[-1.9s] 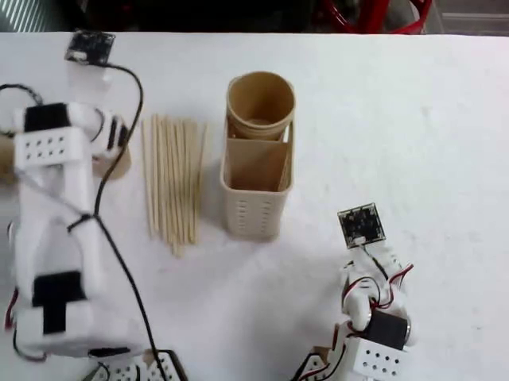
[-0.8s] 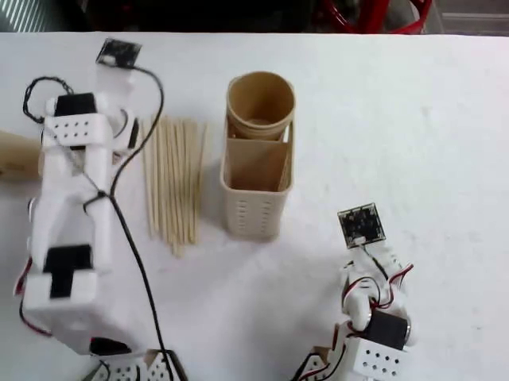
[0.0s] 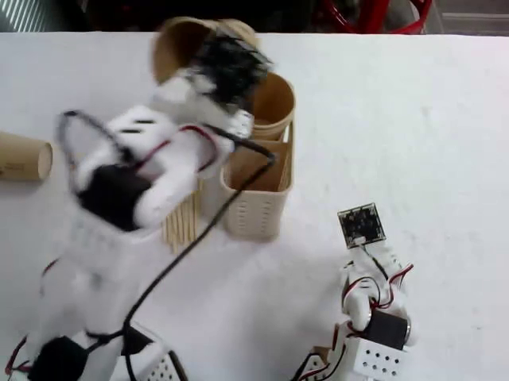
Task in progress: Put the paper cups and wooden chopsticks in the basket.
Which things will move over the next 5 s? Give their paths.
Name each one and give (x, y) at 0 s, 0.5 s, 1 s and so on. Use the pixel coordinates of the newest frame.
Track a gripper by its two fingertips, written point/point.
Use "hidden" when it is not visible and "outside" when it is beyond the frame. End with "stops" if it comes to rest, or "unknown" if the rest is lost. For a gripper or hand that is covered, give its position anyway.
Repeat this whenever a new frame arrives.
brown paper cup: (204, 54) (245, 81) (251, 90) (248, 82) (244, 80) (249, 88) (255, 97) (259, 103) stops
left gripper: (197, 78)/(225, 94) (234, 97)/(257, 115) (231, 101)/(259, 121) (212, 91)/(256, 118) (228, 89)/(258, 111) (231, 92)/(260, 113) (230, 95)/(263, 117) (231, 97)/(265, 120) (84, 82)/(119, 99) outside outside

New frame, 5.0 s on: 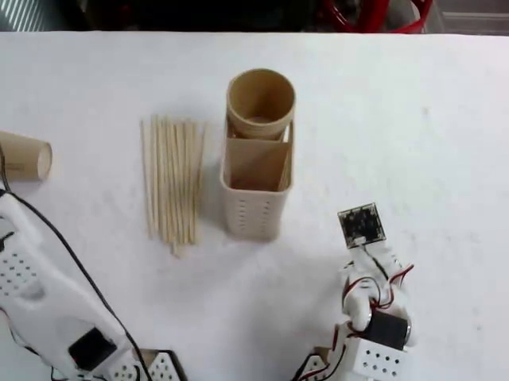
brown paper cup: (19, 156) (23, 167) (33, 186) (28, 191) (27, 190) (25, 190) (25, 190) (36, 192) (43, 195) (47, 197) (45, 189)
left gripper: outside (0, 167)/(10, 142) (0, 181)/(36, 158) (0, 175)/(26, 152) (0, 179)/(23, 157) (0, 183)/(19, 163) (0, 181)/(16, 159) (3, 190)/(32, 171) (1, 175)/(17, 152) (0, 190)/(31, 174) (25, 212)/(62, 206)

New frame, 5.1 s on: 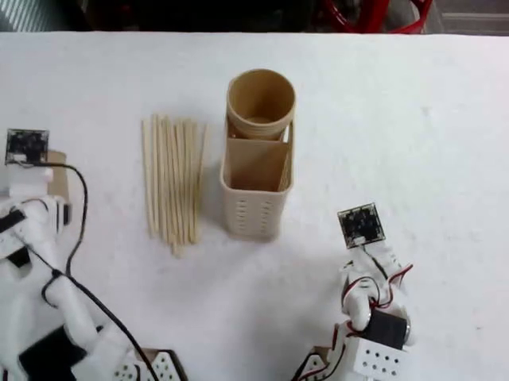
brown paper cup: (44, 187) (40, 194) (37, 194) (34, 194) (31, 194) (33, 194) (24, 206) (10, 211) (5, 222) (10, 222) (10, 224)
left gripper: (32, 216)/(68, 213) (49, 248)/(84, 246) (33, 229)/(59, 221) (16, 211)/(34, 195) (0, 192)/(10, 170) (0, 193)/(31, 167) (10, 213)/(49, 194) (0, 190)/(14, 173) outside (0, 218)/(5, 194) (0, 224)/(18, 200)

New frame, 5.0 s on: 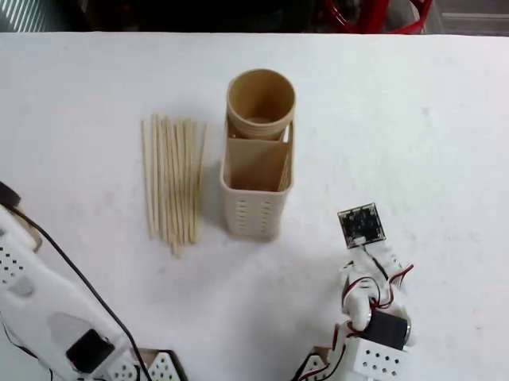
brown paper cup: (10, 224) (6, 221) (77, 166) (148, 112) (232, 60) (266, 52) (263, 71) (261, 89) (261, 94) (262, 98) (262, 98)
left gripper: (0, 224)/(18, 200) (0, 213)/(21, 195) (65, 154)/(91, 149) (129, 95)/(161, 102) (216, 60)/(247, 75) (254, 61)/(282, 79) (249, 73)/(278, 93) (243, 83)/(274, 106) (157, 99)/(191, 117) (70, 115)/(107, 127) (78, 152)/(111, 152)

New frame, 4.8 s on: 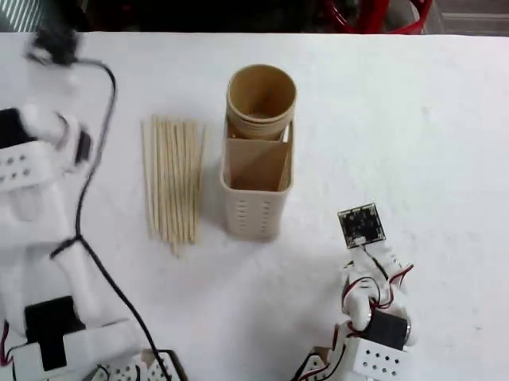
left gripper: (54, 145)/(87, 146) (113, 161)/(147, 162) (133, 137)/(162, 138) (185, 115)/(215, 115) (221, 114)/(250, 116) (205, 136)/(230, 140) (169, 165)/(192, 169) (148, 177)/(169, 181) (152, 174)/(173, 178) stops

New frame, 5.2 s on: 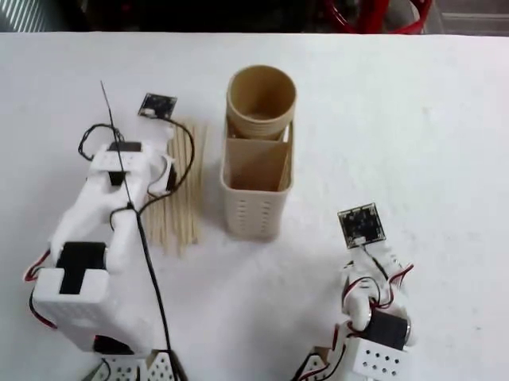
few wooden chopsticks: (185, 183) (185, 183) (185, 183) (185, 184) (185, 184) (185, 184) (185, 184) (184, 184) (182, 183) (180, 167) (162, 99)
left gripper: (153, 177)/(174, 182) (159, 181)/(173, 184) (155, 172)/(169, 175) (151, 163)/(165, 166) (157, 177)/(174, 181) (160, 177)/(180, 182) (175, 180)/(196, 187) (177, 181)/(193, 187) (178, 182)/(191, 186) (176, 168)/(188, 172) (153, 135)/(164, 137)

